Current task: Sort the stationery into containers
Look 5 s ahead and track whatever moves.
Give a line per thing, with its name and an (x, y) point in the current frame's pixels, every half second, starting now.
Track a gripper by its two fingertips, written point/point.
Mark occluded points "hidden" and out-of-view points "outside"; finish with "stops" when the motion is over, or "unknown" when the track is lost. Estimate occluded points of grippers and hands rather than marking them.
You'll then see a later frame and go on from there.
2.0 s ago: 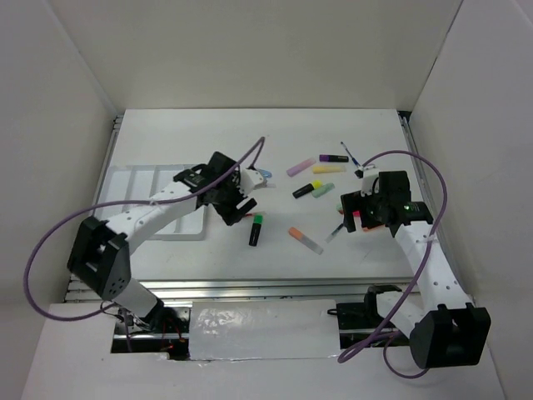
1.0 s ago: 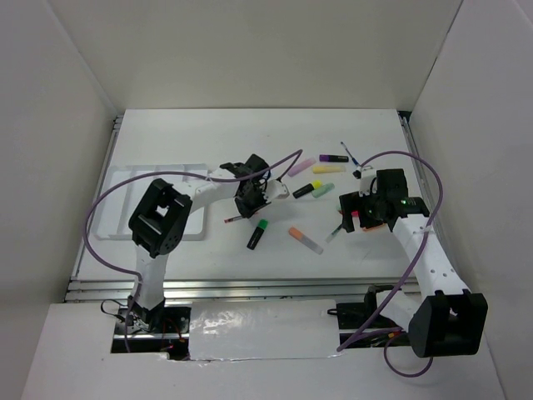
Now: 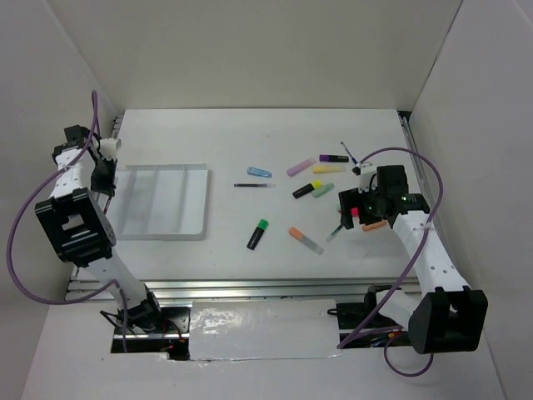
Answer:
slim red pen: (109, 198) hidden hidden hidden (122, 207) (122, 207) (122, 207) (122, 207) (122, 207) (122, 207) hidden
dark purple pen: (254, 185) (254, 185) (254, 185) (254, 185) (254, 185) (254, 184) (254, 184) (254, 184) (254, 186) (252, 204) (236, 171)
robot's left gripper: (112, 193)/(113, 193) (116, 198)/(119, 198) (122, 167)/(134, 169) (225, 163)/(229, 169) (248, 185)/(251, 191) (250, 188)/(251, 190) (249, 189)/(251, 196) (252, 176)/(254, 186) (252, 185)/(253, 190) (249, 205)/(249, 206) (238, 162)/(239, 163)
robot's right gripper: (342, 221)/(367, 214) (342, 222)/(367, 215) (342, 222)/(367, 215) (342, 222)/(367, 216) (342, 221)/(367, 214) (342, 218)/(367, 211) (342, 217)/(367, 210) (342, 218)/(367, 210) (342, 218)/(367, 210) (346, 225)/(366, 209) (348, 229)/(350, 213)

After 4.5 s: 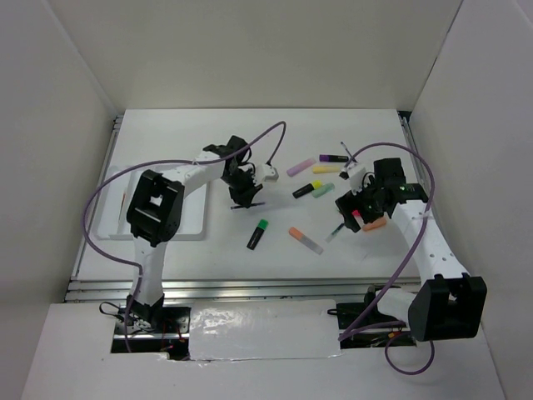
dark purple pen: (252, 205) (237, 171) (189, 155) (156, 154) (137, 168) (121, 180) (111, 190) (111, 199) (113, 195) hidden hidden
green pen: (341, 227) (341, 227) hidden hidden (339, 226) (334, 220) (326, 209) (306, 201) (299, 196) (287, 192) (273, 187)
robot's left gripper: (249, 205)/(249, 206) (238, 162)/(239, 163) (194, 148)/(195, 149) (159, 160)/(159, 160) (134, 172)/(135, 172) (124, 183)/(124, 183) (111, 194)/(112, 194) (110, 205)/(111, 204) (112, 200)/(115, 200) (112, 187)/(124, 185) (212, 152)/(219, 156)
robot's right gripper: (346, 225)/(366, 209) (348, 229)/(350, 213) (345, 243)/(340, 229) (343, 233)/(338, 222) (343, 228)/(341, 224) (336, 223)/(335, 222) (320, 209)/(320, 209) (306, 205)/(306, 205) (299, 200)/(299, 199) (290, 190)/(291, 190) (268, 191)/(268, 191)

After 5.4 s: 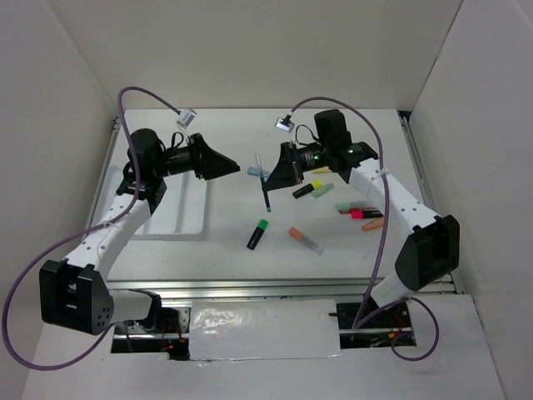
green pen: (263, 183) (256, 181) (250, 182) (182, 174) (127, 179) (104, 195) (104, 204) (105, 210) stops
robot's left gripper: (237, 164)/(240, 167) (246, 165)/(248, 168) (250, 166)/(250, 167) (206, 149)/(207, 149) (106, 191)/(109, 190) (106, 194)/(111, 194) (108, 190)/(122, 191) (118, 169)/(132, 170) (129, 168)/(142, 169) (135, 165)/(148, 167) (139, 165)/(152, 166)
robot's right gripper: (262, 188)/(262, 188) (255, 184)/(255, 184) (248, 188)/(248, 187) (265, 179)/(268, 176) (294, 189)/(303, 183) (311, 181)/(324, 176) (337, 166)/(351, 163) (361, 160)/(368, 159) (357, 162)/(363, 162) (355, 168)/(360, 167) (359, 170)/(359, 170)

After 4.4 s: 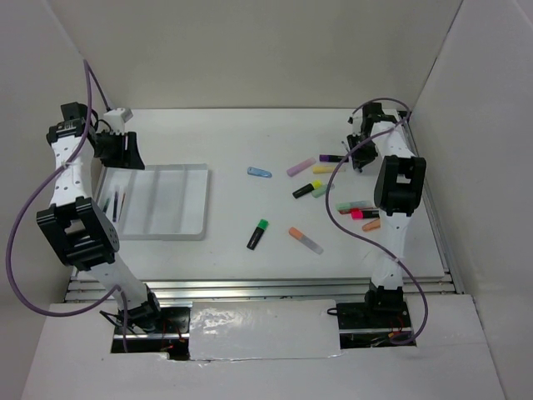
blue pen: (351, 157) (353, 159) (353, 163) (352, 168) (352, 168) (354, 168) (351, 168) (318, 192) (274, 237) (269, 250) (253, 244)
robot's left gripper: (132, 165)/(145, 166) (139, 165)/(152, 166) (140, 160)/(153, 162) (168, 157)/(183, 167) (169, 159)/(185, 170) (169, 161)/(184, 172) (170, 167)/(185, 179) (220, 185)/(223, 211) (264, 239)/(253, 257) (265, 239)/(259, 251) (250, 242)/(249, 245)
robot's right gripper: (354, 168)/(360, 167) (359, 168)/(359, 168) (355, 178)/(355, 178) (344, 178)/(352, 174) (354, 178)/(365, 175) (355, 176)/(361, 175) (356, 184)/(356, 184) (310, 205)/(310, 205) (280, 242)/(280, 242) (273, 252)/(273, 252) (278, 230)/(279, 227)

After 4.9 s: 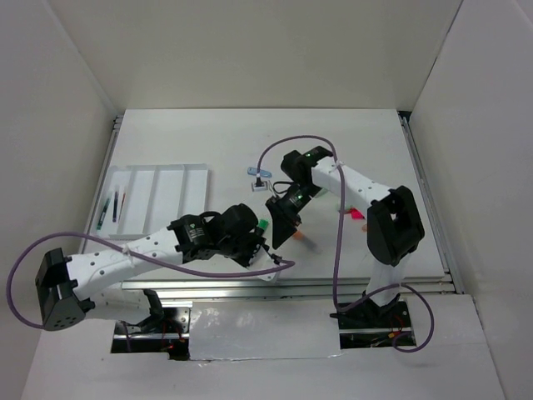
blue pen: (267, 251) (198, 218) (128, 185) (117, 192) (119, 208) (119, 209) hidden hidden hidden hidden hidden
grey highlighter with orange cap: (306, 241) (306, 241) (306, 241) (306, 241) (306, 241) (306, 241) (308, 238) (311, 233) stops
robot's left gripper: (256, 246)/(255, 248) (163, 172)/(165, 173) (116, 188)/(117, 188) (108, 197)/(115, 198) (107, 175)/(120, 177) (159, 167)/(176, 175) (172, 172)/(195, 183) (180, 179)/(202, 190) (184, 178)/(205, 190) (186, 180)/(207, 192) (187, 181)/(208, 193)
robot's right gripper: (273, 246)/(274, 243) (317, 189)/(324, 187) (319, 200)/(327, 199) (322, 201)/(330, 199) (326, 205)/(335, 202) (314, 240)/(322, 231) (303, 248)/(315, 234) (318, 222)/(324, 216) (331, 211)/(337, 203) (334, 218)/(339, 211) (340, 217)/(347, 208)

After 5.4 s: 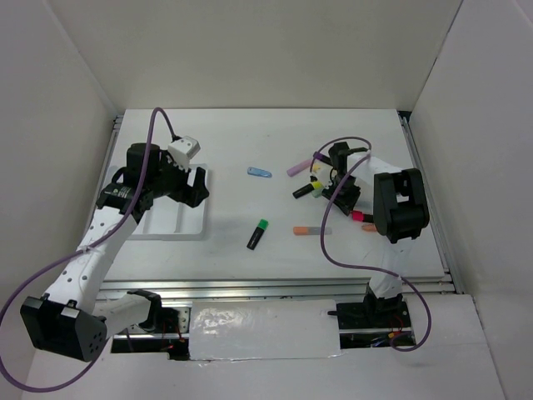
red pen with clear barrel: (360, 210) (354, 213) (320, 184) (292, 184) (279, 188) (270, 185) (265, 189) (262, 191) (241, 187) (148, 185) (110, 185)
pastel orange highlighter: (375, 227) (373, 238) hidden (374, 238) stops
robot's left gripper: (188, 181)/(209, 192) (188, 181)/(209, 192) (184, 182)/(204, 191) (216, 186)/(229, 193) (238, 189)/(249, 194) (252, 190)/(262, 194) (259, 183)/(266, 185) (261, 183)/(265, 185) (255, 182)/(256, 182) (151, 170)/(153, 170) (111, 186)/(113, 186)
robot's right gripper: (346, 214)/(350, 209) (336, 207)/(337, 205) (301, 174)/(302, 172) (280, 166)/(281, 164) (275, 169)/(275, 168) (265, 164)/(265, 163) (257, 167)/(257, 167) (254, 169)/(254, 169) (257, 163)/(260, 163) (297, 169)/(307, 163) (308, 194)/(318, 186)

